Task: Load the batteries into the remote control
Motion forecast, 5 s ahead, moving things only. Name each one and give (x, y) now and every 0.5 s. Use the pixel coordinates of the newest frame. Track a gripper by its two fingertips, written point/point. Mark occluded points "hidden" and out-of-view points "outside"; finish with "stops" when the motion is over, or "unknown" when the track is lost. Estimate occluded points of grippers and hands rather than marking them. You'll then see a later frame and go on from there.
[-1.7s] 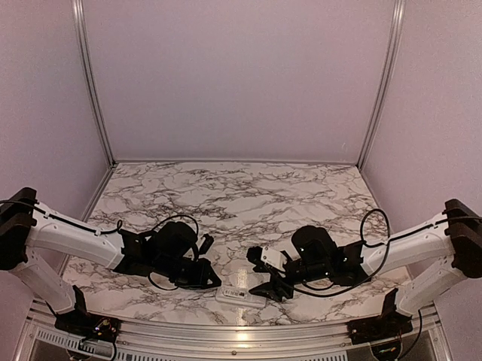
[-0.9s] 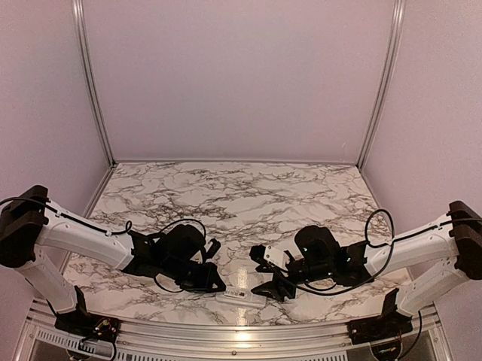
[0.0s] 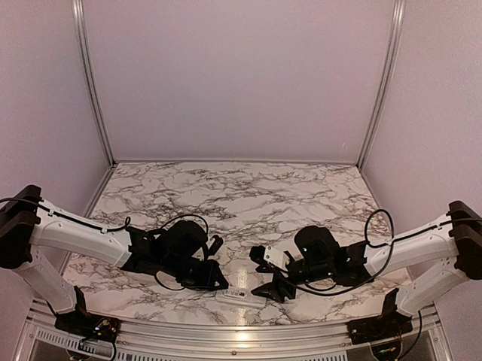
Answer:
robot's right gripper: (253, 292)/(258, 271) (254, 306)/(258, 285) (252, 312)/(255, 290) (252, 310)/(255, 291) (252, 309)/(255, 292) (253, 308)/(255, 292) (253, 308)/(255, 292) (252, 308)/(255, 292) (252, 308)/(255, 292) (245, 295)/(251, 273) (252, 282)/(253, 279)

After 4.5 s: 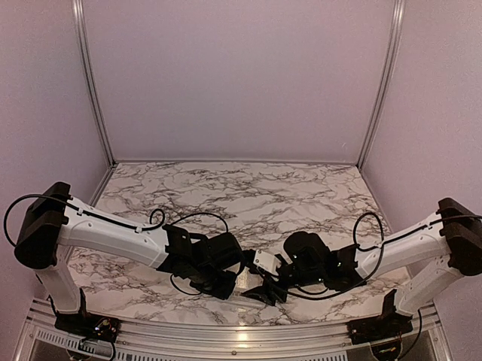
robot's left gripper: (224, 292)/(230, 294) (224, 292)/(230, 294) (224, 292)/(230, 294) (224, 292)/(230, 294) (216, 289)/(225, 292) (205, 290)/(216, 291) (211, 285)/(225, 285) (213, 289)/(226, 290) (216, 289)/(226, 290) (217, 289)/(222, 289) (201, 273)/(221, 275)
robot's right gripper: (245, 294)/(251, 272) (251, 283)/(252, 279) (241, 293)/(242, 291) (236, 295)/(237, 293) (236, 294)/(236, 292) (237, 296)/(238, 293) (237, 292)/(238, 288) (233, 297)/(234, 294) (233, 297)/(234, 294) (234, 297)/(235, 294) (234, 297)/(238, 288)

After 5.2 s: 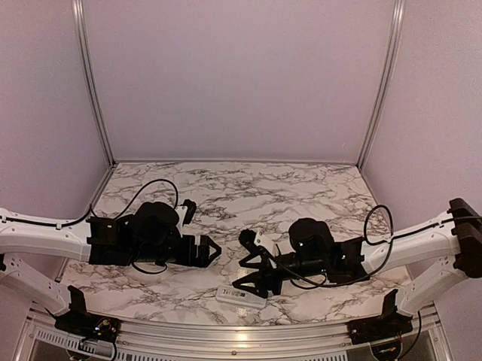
white remote control: (241, 296) (241, 296) (241, 296) (241, 296) (243, 273) (247, 229) (244, 219) (242, 217) (243, 204) (248, 235) (252, 252)
robot's left gripper: (193, 248)/(221, 251) (221, 240)/(242, 263) (230, 280)/(231, 304) (237, 289)/(234, 307) (234, 282)/(233, 299) (238, 222)/(239, 241) (239, 223)/(237, 243) (238, 224)/(237, 243) (202, 183)/(215, 204) (169, 190)/(194, 191) (157, 200)/(184, 199)
robot's right gripper: (233, 285)/(240, 265) (272, 238)/(289, 214) (284, 248)/(299, 224) (288, 247)/(302, 222) (284, 246)/(298, 223) (276, 228)/(277, 198) (254, 233)/(247, 201) (246, 226)/(242, 205) (240, 196)/(244, 185) (234, 234)/(242, 226) (239, 248)/(248, 240)

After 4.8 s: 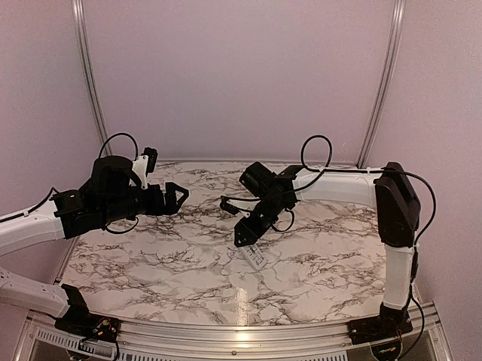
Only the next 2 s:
robot's left gripper: (161, 193)/(187, 193) (156, 203)/(183, 203) (158, 206)/(185, 206) (162, 176)/(189, 174) (156, 202)/(182, 198)
robot's right gripper: (238, 245)/(247, 237) (239, 253)/(247, 245) (233, 255)/(247, 241) (243, 213)/(262, 199) (288, 209)/(307, 204)

